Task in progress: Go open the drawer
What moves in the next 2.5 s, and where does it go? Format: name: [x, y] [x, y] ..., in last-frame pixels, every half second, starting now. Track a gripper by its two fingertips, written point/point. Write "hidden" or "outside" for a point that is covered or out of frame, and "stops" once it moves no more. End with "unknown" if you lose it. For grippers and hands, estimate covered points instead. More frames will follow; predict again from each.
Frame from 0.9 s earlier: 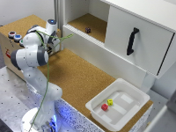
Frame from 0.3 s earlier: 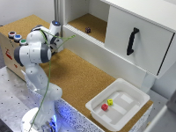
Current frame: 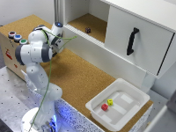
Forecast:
wooden drawer with black handle: [41, 48] [41, 48] [42, 49] [44, 50] [47, 53] [50, 55]
gripper: [55, 51]/[50, 46] [54, 50]/[52, 48] [54, 50]/[53, 48] [57, 51]/[55, 50] [61, 54]/[59, 52] [64, 56]/[62, 54]

